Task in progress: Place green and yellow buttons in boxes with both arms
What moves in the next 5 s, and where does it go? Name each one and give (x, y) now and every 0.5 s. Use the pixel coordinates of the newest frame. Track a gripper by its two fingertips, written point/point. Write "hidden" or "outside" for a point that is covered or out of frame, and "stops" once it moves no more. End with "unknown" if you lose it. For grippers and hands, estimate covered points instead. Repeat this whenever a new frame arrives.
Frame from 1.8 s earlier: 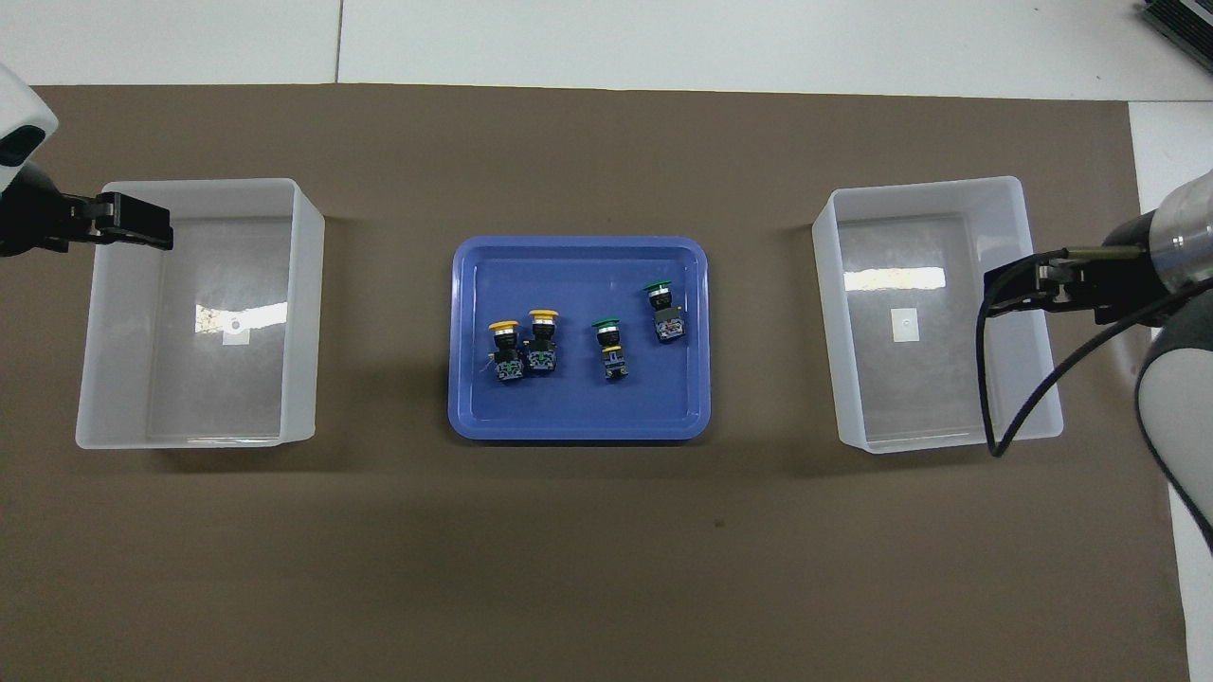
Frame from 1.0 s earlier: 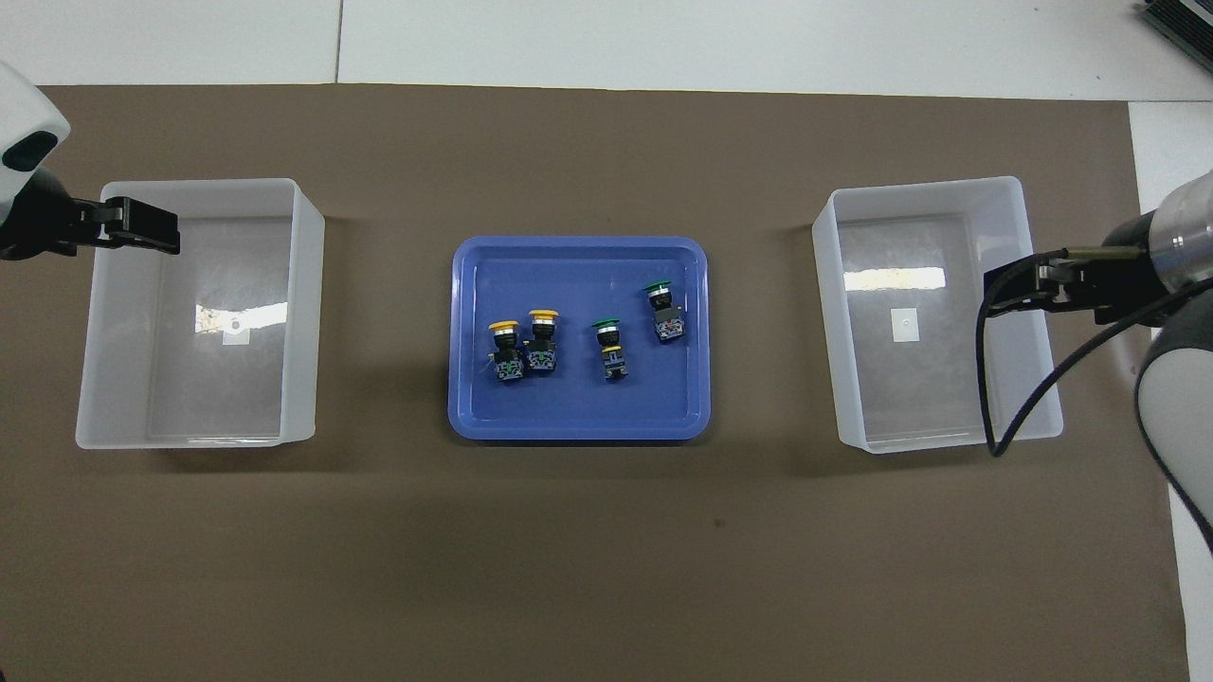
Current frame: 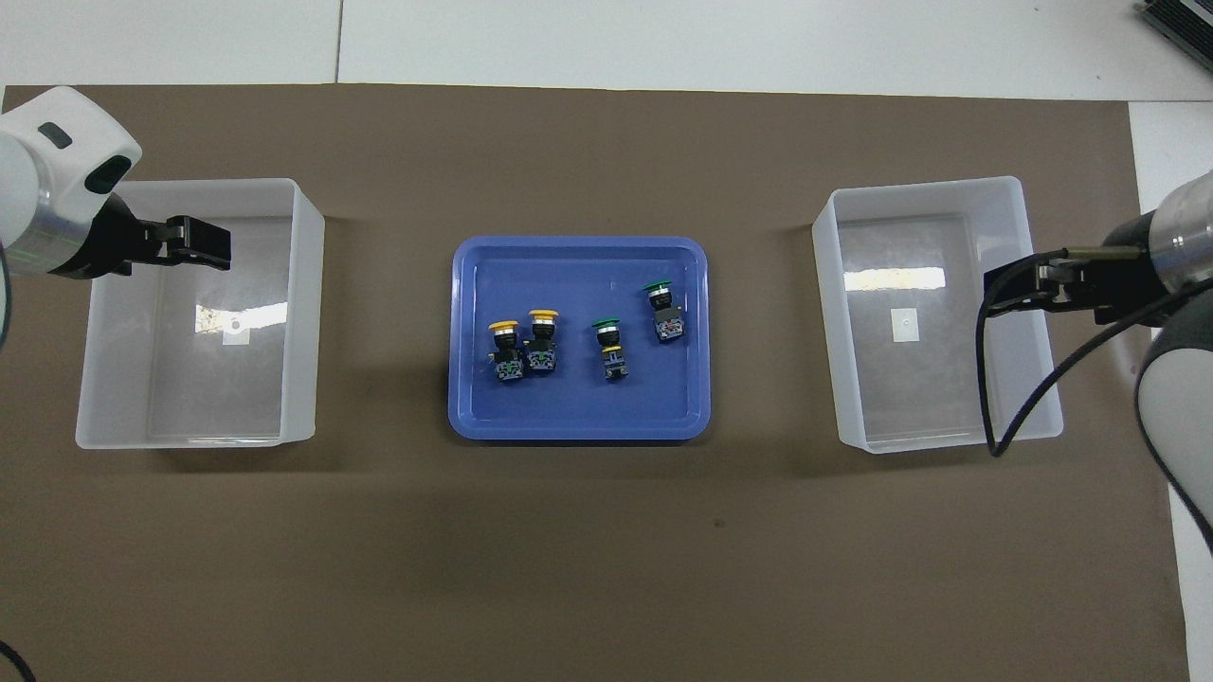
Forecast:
robot's left gripper: (220, 258)/(128, 263) (229, 260)/(137, 265) (237, 264)/(147, 272) (263, 263)/(176, 272) (302, 255)/(217, 261) (410, 262)/(329, 268) (480, 268)/(407, 277) (497, 275)/(427, 285) (501, 292)/(432, 301) (522, 308)/(455, 315) (526, 313)/(469, 319)
robot's right gripper: (1094, 308)/(991, 302) (1094, 308)/(991, 302) (1094, 308)/(991, 302) (1094, 308)/(991, 302) (1094, 308)/(991, 302) (1094, 308)/(991, 302) (1094, 308)/(991, 302) (1094, 309)/(990, 303) (1037, 280)/(937, 281) (859, 266)/(772, 270) (747, 264)/(671, 268)

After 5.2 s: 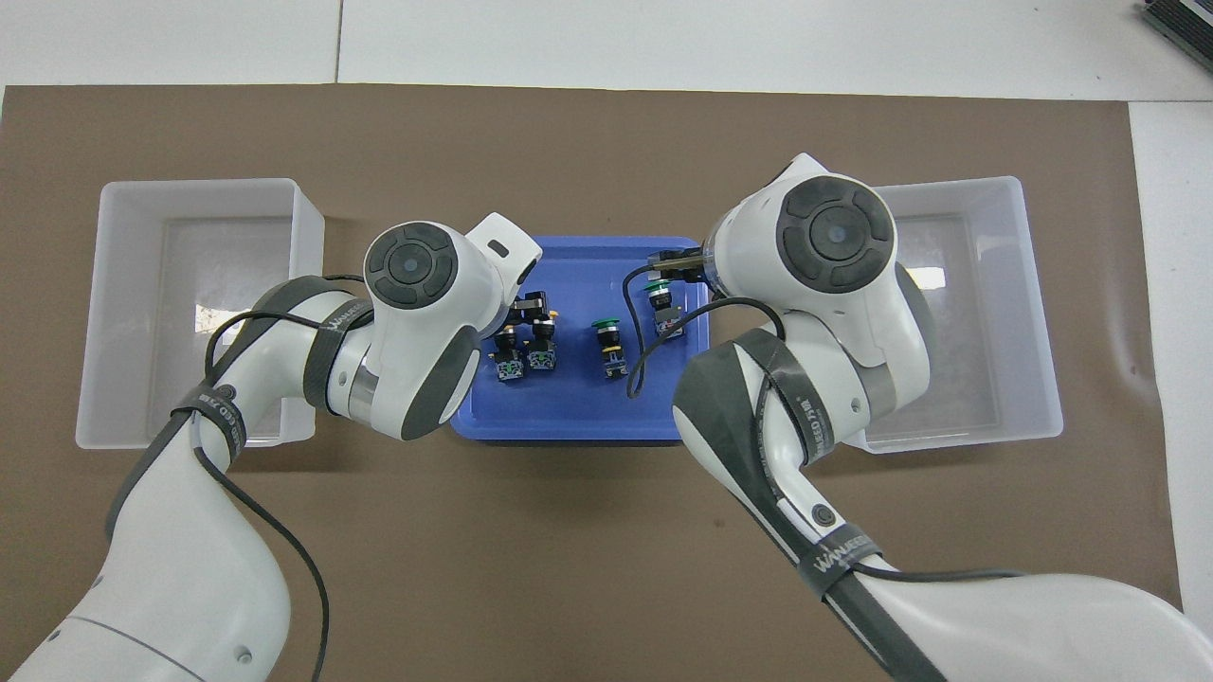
yellow push button: (506, 350) (506, 350) (506, 350) (509, 349) (499, 316) (445, 296) (346, 263) (203, 278) (235, 309) (250, 313) (250, 313)
green push button: (663, 311) (663, 311) hidden hidden (671, 299) (737, 293) (858, 283) (988, 287) (960, 259) stops
robot's left gripper: (525, 315)/(472, 321) (527, 323)/(478, 328) (520, 327)/(484, 331) (516, 326)/(488, 329) (507, 296)/(478, 300) (431, 252)/(399, 258) (286, 236)/(253, 239) (217, 257)/(184, 257) (247, 288)/(217, 287) (259, 290)/(224, 289) (266, 287)/(205, 283)
robot's right gripper: (728, 266)/(656, 273) (706, 286)/(640, 301) (691, 297)/(629, 315) (683, 305)/(641, 317) (691, 292)/(662, 300) (825, 269)/(790, 274) (970, 280)/(933, 286) (1007, 284)/(971, 289) (975, 261)/(944, 262) (969, 255)/(939, 255) (958, 255)/(929, 254)

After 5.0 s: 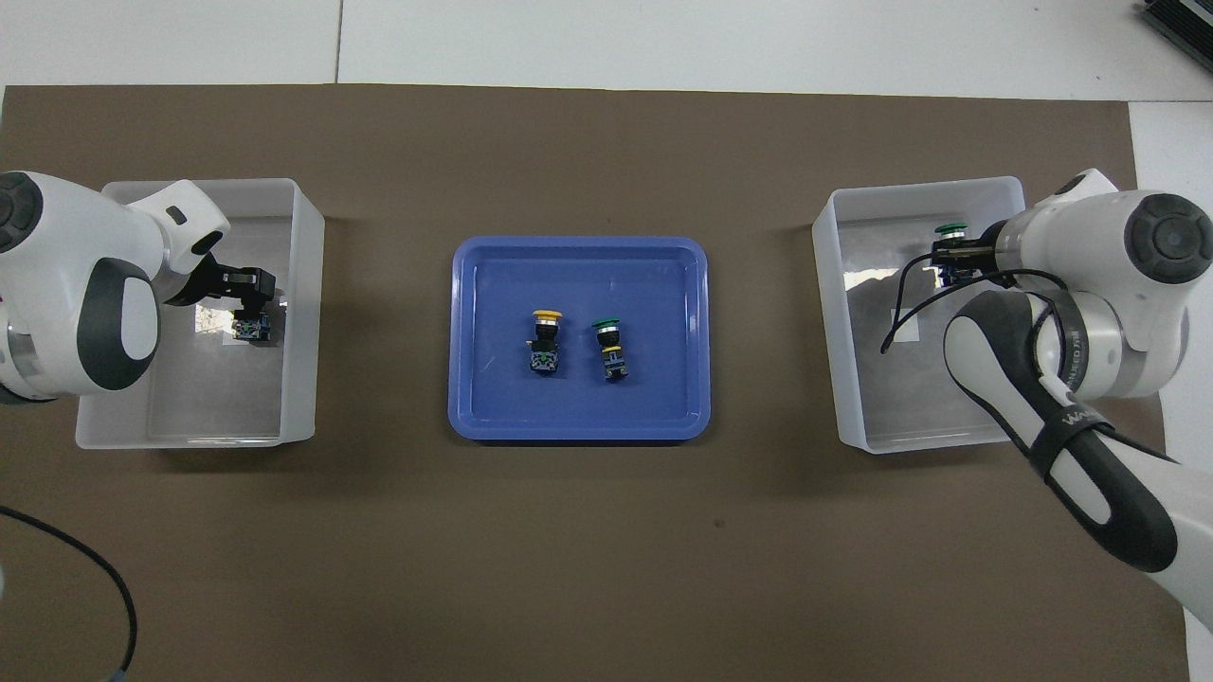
green push button: (610, 349) (610, 349) (610, 349) (610, 349) (610, 349) (610, 349) (610, 349) (610, 349) (620, 341) (706, 325) (752, 318)
robot's left gripper: (267, 288)/(206, 284) (226, 246)/(158, 241) (282, 238)/(214, 232) (411, 257)/(345, 255) (483, 284)/(422, 287) (519, 295)/(465, 302) (533, 285)/(482, 299) (564, 290)/(516, 306) (568, 308)/(520, 323) (578, 321)/(532, 337) (570, 322)/(538, 334)
robot's right gripper: (958, 255)/(929, 255) (978, 238)/(925, 237) (958, 223)/(882, 231) (839, 267)/(763, 283) (752, 305)/(679, 322) (690, 315)/(622, 331) (657, 332)/(593, 351) (638, 348)/(590, 367) (652, 334)/(631, 341) (752, 321)/(728, 325) (898, 293)/(872, 295)

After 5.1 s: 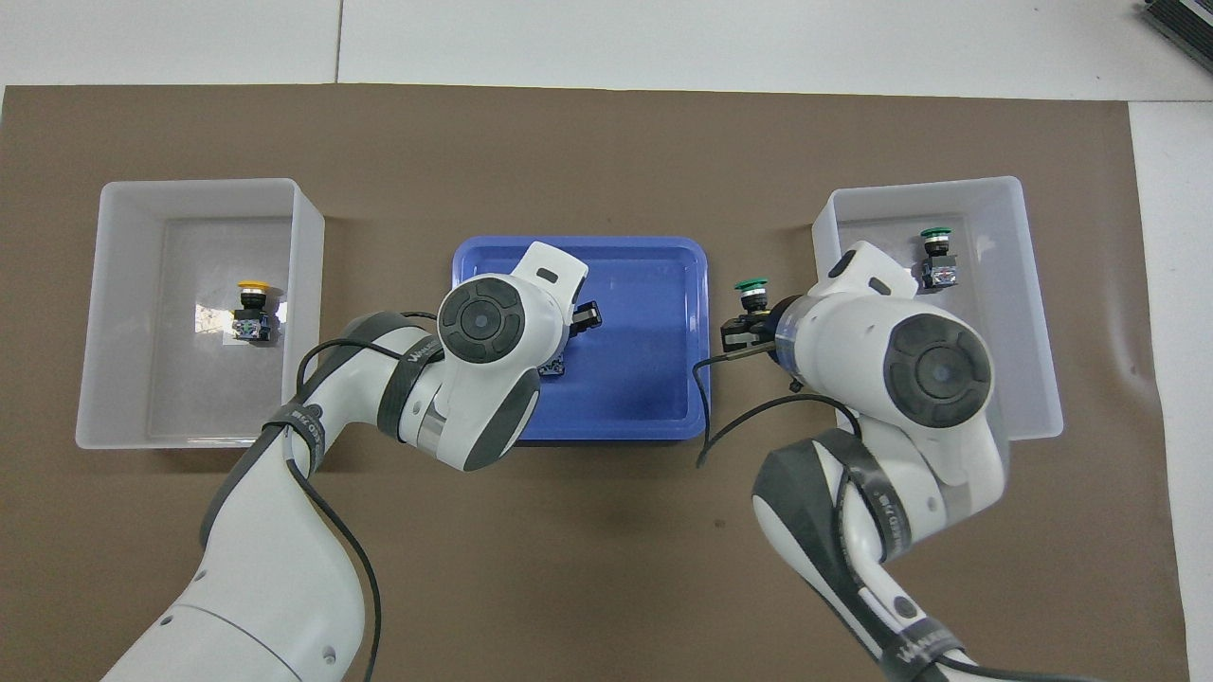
yellow push button: (552, 345) (557, 341) (551, 324) (495, 294) (406, 260) (214, 245) (143, 250) (128, 261) (190, 305) (202, 323) (214, 328)
green push button: (758, 316) (856, 291) (903, 269) (899, 256) (887, 250) (900, 254) stops
robot's left gripper: (570, 322)/(539, 334) (564, 323)/(543, 331) (555, 306)/(535, 314) (496, 260)/(474, 269) (346, 234)/(321, 242) (229, 229)/(202, 232) (150, 242)/(124, 242) (180, 271)/(155, 270) (210, 291)/(186, 290) (221, 313)/(198, 312) (226, 308)/(189, 305)
robot's right gripper: (913, 292)/(887, 295) (915, 287)/(891, 289) (915, 269)/(892, 271) (900, 253)/(878, 255) (911, 249)/(862, 253) (941, 230)/(875, 235) (1012, 251)/(929, 252) (1076, 279)/(980, 277) (1090, 290)/(990, 288) stops

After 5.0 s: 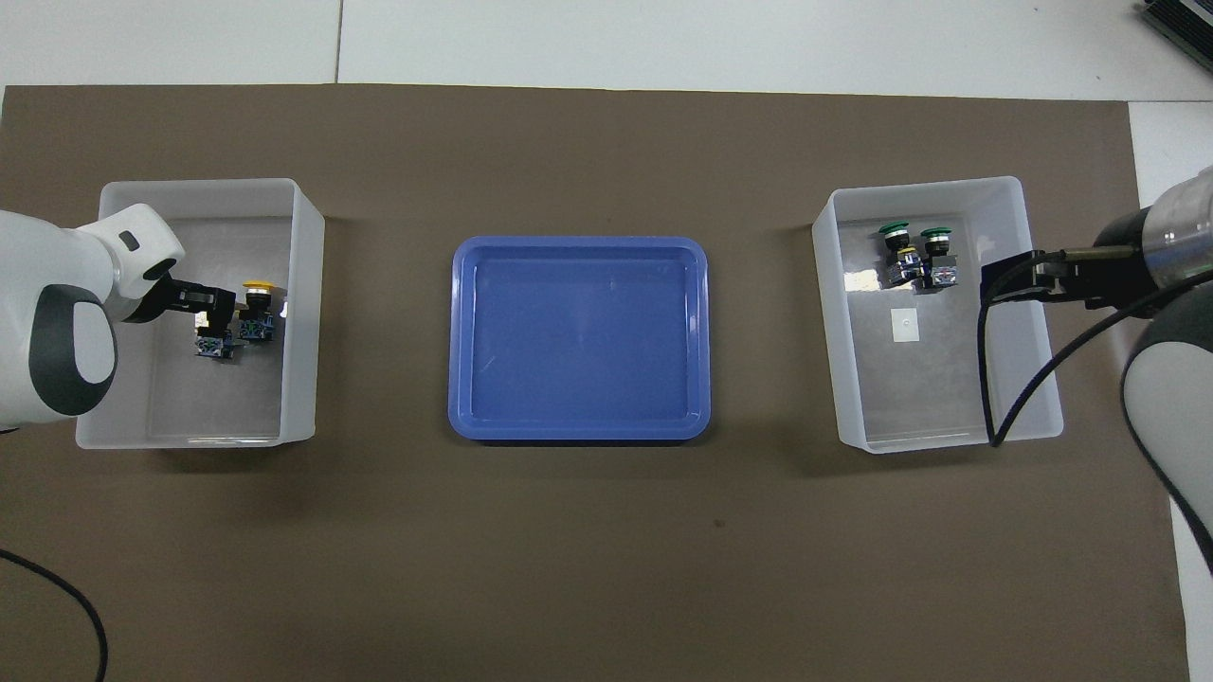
robot's left gripper: (226, 306)/(186, 302) (185, 259)/(124, 250) (177, 245)/(92, 228) (166, 241)/(69, 222) (177, 251)/(82, 231) (187, 261)/(93, 240) stops

